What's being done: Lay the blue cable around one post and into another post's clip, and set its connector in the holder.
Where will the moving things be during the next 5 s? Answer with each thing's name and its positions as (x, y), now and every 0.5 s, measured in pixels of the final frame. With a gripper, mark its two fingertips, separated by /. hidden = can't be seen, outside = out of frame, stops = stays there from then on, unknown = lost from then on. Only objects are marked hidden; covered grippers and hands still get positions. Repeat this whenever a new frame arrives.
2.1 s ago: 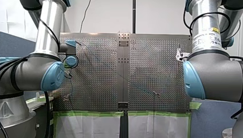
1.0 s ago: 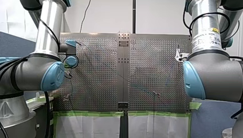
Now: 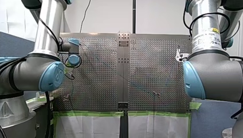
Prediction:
left gripper: (77, 58)/(77, 66) (77, 57)/(77, 65) (76, 54)/(76, 62) (74, 49)/(74, 58) (74, 43)/(74, 52) (74, 37)/(74, 45) (74, 34)/(73, 42) (74, 32)/(73, 40) (74, 31)/(73, 40) stops

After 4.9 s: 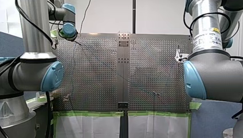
left gripper: (75, 31)/(75, 39) (76, 31)/(76, 39) (78, 32)/(78, 40) (80, 32)/(79, 41) (84, 37)/(84, 46) (91, 50)/(91, 58) (97, 62)/(96, 70) (103, 70)/(102, 79) (110, 77)/(110, 87) (115, 81)/(115, 91) (116, 80)/(117, 90)

